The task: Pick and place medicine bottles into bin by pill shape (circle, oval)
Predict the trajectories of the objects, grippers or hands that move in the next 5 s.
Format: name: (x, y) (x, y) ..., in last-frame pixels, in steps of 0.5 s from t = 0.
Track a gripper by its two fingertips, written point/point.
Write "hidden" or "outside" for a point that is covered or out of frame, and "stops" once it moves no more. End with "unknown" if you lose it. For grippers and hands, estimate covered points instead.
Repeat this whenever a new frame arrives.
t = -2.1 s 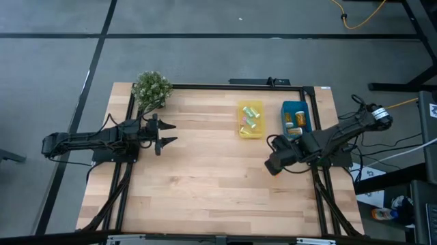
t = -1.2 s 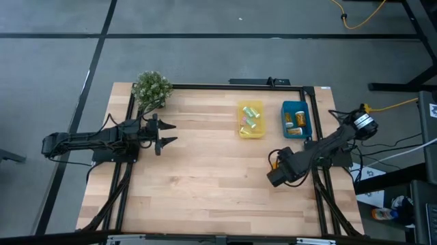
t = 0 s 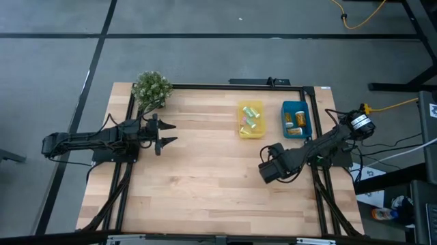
robot's right gripper: (274, 165)/(283, 162) (268, 167)/(277, 163) (263, 168)/(272, 163) (257, 170)/(265, 165) (255, 173)/(262, 167) (252, 175)/(259, 169) (250, 172)/(256, 166) (274, 163)/(284, 159) (284, 166)/(294, 164) stops

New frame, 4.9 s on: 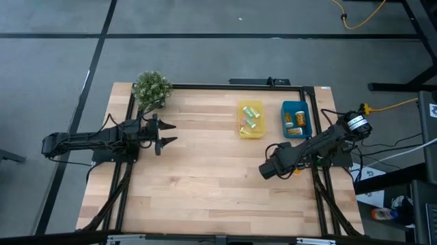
amber pill bottle: (295, 168) (296, 168) (293, 173) (289, 178) (285, 182) hidden hidden hidden hidden hidden hidden
robot's right gripper: (286, 167)/(296, 165) (287, 167)/(297, 166) (277, 167)/(287, 165) (279, 171)/(289, 169) (280, 173)/(290, 172) (282, 184)/(292, 184) (280, 185)/(290, 185) (282, 183)/(291, 182) (282, 176)/(290, 176) (289, 139)/(298, 139) (295, 121)/(304, 121)

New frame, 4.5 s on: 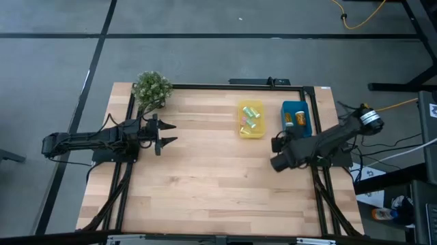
robot's right gripper: (289, 139)/(298, 139) (295, 121)/(304, 121) (299, 114)/(308, 114) (297, 113)/(309, 113) (296, 111)/(309, 111) (242, 122)/(250, 113) (236, 141)/(236, 127) (234, 151)/(233, 138) (252, 151)/(251, 139) (267, 150)/(265, 138) (271, 147)/(271, 136)

